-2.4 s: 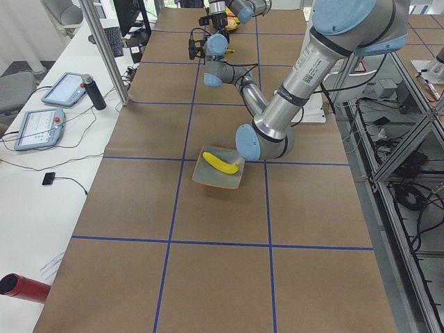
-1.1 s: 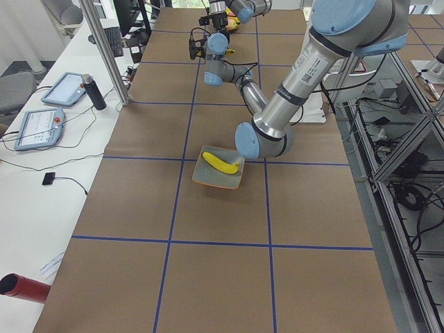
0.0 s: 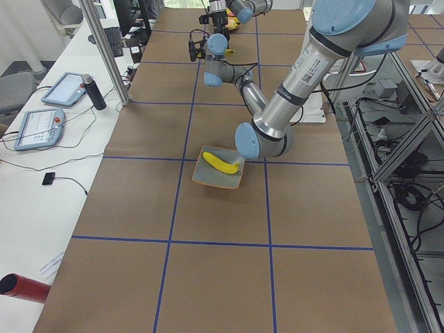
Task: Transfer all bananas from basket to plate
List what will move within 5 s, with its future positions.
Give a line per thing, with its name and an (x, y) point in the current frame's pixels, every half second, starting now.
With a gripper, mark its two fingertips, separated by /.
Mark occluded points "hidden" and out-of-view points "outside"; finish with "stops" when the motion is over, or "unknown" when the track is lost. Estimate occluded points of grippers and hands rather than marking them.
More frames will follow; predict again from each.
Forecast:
yellow banana: (216, 51) (218, 67) (220, 83) (223, 98) (225, 116) (226, 128) (227, 139) (226, 149) (224, 153) (221, 157) (220, 160)
robot's left gripper: (205, 58)/(204, 51) (203, 69)/(203, 62) (204, 92)/(204, 85) (211, 102)/(213, 96) (215, 120)/(217, 114) (216, 138)/(219, 133) (217, 147)/(220, 141) (215, 151)/(219, 146) (214, 154)/(220, 147) (209, 151)/(219, 139) (202, 136)/(210, 123)
robot's right gripper: (222, 52)/(227, 51) (216, 39)/(222, 39) (206, 27)/(212, 28) (204, 28)/(208, 28) (202, 31)/(207, 30) (202, 31)/(206, 30) (202, 32)/(206, 30) (201, 32)/(206, 31) (201, 32)/(206, 31) (201, 31)/(205, 30) (202, 23)/(204, 20)

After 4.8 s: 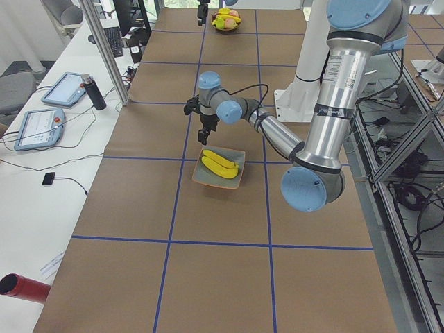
robot's left gripper: (205, 145)/(214, 132) (200, 129)/(208, 117) (200, 127)/(208, 114) (200, 126)/(208, 114) (203, 126)/(210, 114) stops
robot's right gripper: (200, 27)/(204, 25) (204, 18)/(204, 14) (213, 10)/(211, 4) (221, 9)/(218, 4) (224, 10)/(220, 6) (223, 11)/(216, 8) (224, 13)/(216, 10) (227, 14)/(219, 11) (227, 15)/(221, 12) stops

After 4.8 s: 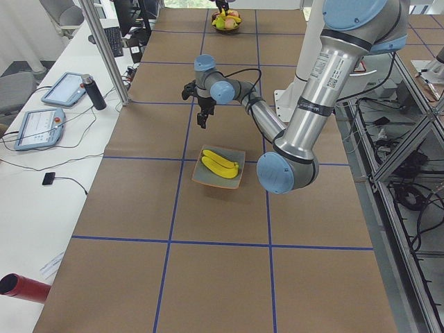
yellow banana: (228, 18) (228, 18) (228, 18) (228, 18) (228, 18) (228, 18) (228, 18) (228, 16) (225, 12) (218, 7) (211, 3)
robot's right gripper: (227, 16)/(221, 13) (227, 17)/(222, 15) (226, 18)/(221, 16) (226, 18)/(221, 16) (226, 19)/(221, 16) (226, 19)/(222, 17) (225, 20)/(222, 18) (222, 19)/(219, 17) (220, 11)/(217, 9) outside outside

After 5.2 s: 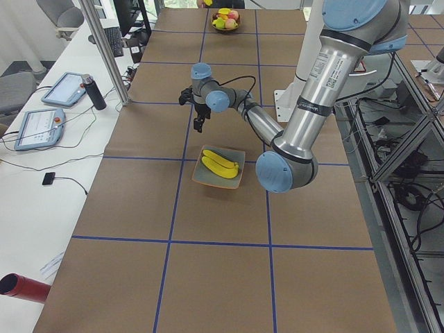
yellow banana: (207, 1) (198, 13) (188, 25) (184, 34) (186, 40) (188, 46) (188, 49) (187, 51) (187, 53) stops
robot's left gripper: (200, 132)/(208, 120) (200, 124)/(204, 111) (200, 111)/(198, 97) (199, 99)/(192, 84) (190, 90)/(181, 75) (187, 81)/(176, 66) (189, 79)/(178, 65) (190, 82)/(179, 68) (190, 85)/(179, 71) (194, 79)/(183, 67) (195, 74)/(183, 62)
robot's right gripper: outside outside (181, 17)/(185, 17) (182, 33)/(187, 34) (186, 41)/(191, 43) (188, 47)/(194, 49) (188, 48)/(194, 50) (186, 50)/(192, 52) (188, 51)/(193, 52) stops

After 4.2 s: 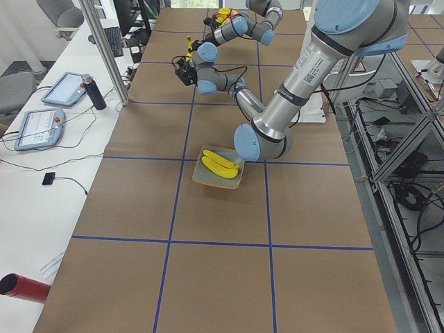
yellow banana: (187, 54) (187, 55) (187, 55) (187, 56) (187, 56) (187, 56) (187, 56) (187, 56) (187, 56) (180, 61) (173, 67)
robot's left gripper: (192, 83)/(180, 70) (196, 76)/(184, 64) (195, 71)/(182, 61) (191, 70)/(178, 60) (191, 70)/(177, 60) (192, 71)/(178, 62) (189, 70)/(183, 65) (190, 70)/(183, 65) (189, 71)/(183, 66) (185, 75)/(178, 70) (175, 81)/(168, 77)
robot's right gripper: (189, 52)/(193, 52) (190, 53)/(194, 53) (190, 53)/(194, 53) (190, 52)/(194, 52) (190, 52)/(194, 53) (190, 52)/(194, 52) (190, 52)/(194, 52) (188, 50)/(197, 52) (188, 49)/(198, 51) (189, 45)/(198, 48) (194, 39)/(203, 41)

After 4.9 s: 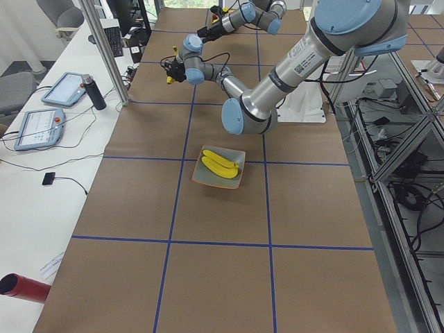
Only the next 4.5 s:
yellow banana: (173, 66) (173, 76) (173, 87) (175, 101) (184, 128) (191, 150) hidden hidden hidden hidden
robot's left gripper: (176, 80)/(169, 76) (168, 87)/(162, 81) (167, 96)/(163, 90) (171, 111)/(169, 103) (175, 136)/(177, 128) (183, 162)/(188, 154) (188, 168)/(194, 160) (191, 170)/(197, 163) (196, 171)/(201, 164) (198, 170)/(206, 155)
robot's right gripper: (193, 40)/(202, 42) (192, 33)/(201, 34) (187, 24)/(195, 22) (189, 22)/(194, 18) (193, 23)/(196, 18) stops

